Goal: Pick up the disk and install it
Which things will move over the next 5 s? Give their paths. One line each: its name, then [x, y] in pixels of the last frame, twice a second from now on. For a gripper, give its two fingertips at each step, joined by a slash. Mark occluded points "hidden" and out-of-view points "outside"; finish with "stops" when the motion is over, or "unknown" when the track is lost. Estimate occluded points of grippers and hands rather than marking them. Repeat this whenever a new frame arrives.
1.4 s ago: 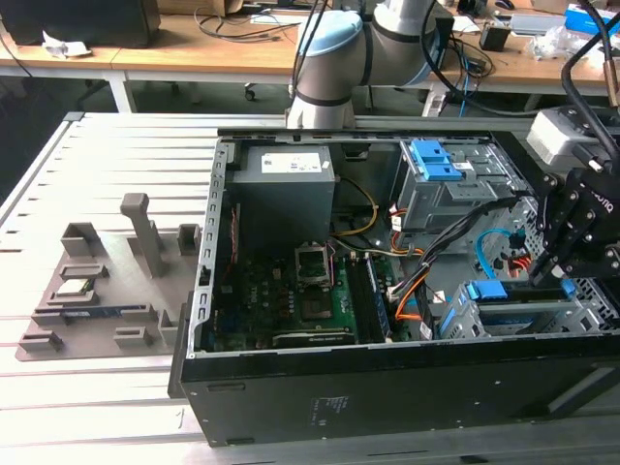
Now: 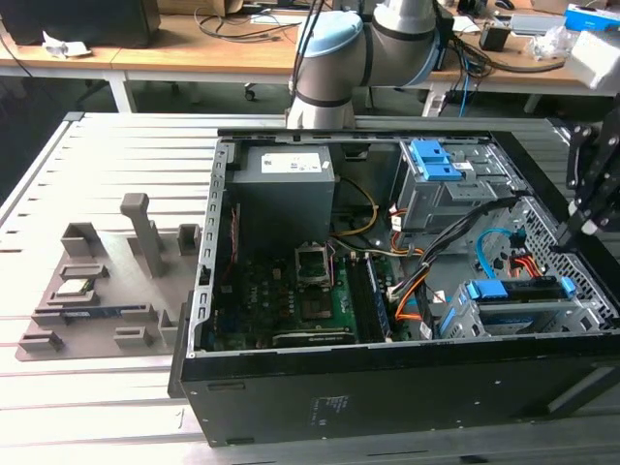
black robot gripper: [554, 241]/[567, 250] [557, 237]/[570, 247] [561, 233]/[573, 243] [562, 230]/[575, 241] [561, 227]/[575, 241] [560, 224]/[575, 241] [531, 224]/[545, 240] [513, 229]/[526, 247] [503, 233]/[517, 253] [507, 243]/[514, 252] [507, 256]/[515, 265]

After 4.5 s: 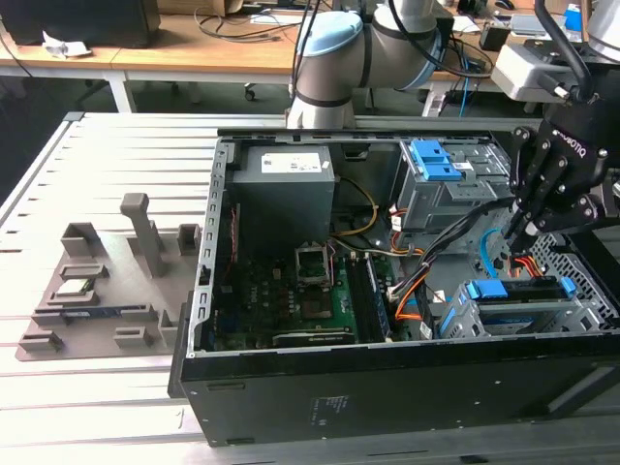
blue SATA cable: [496, 246] [497, 252] [498, 256] [499, 258] [500, 258] stops
black robot gripper: [507, 243]/[514, 252] [507, 256]/[515, 265] [508, 267]/[516, 275] [510, 274]/[517, 283] [511, 276]/[519, 285] [513, 278]/[520, 287] [513, 280]/[521, 288] [513, 282]/[521, 290] [516, 277]/[523, 286] [520, 275]/[528, 283] [526, 279]/[534, 287]

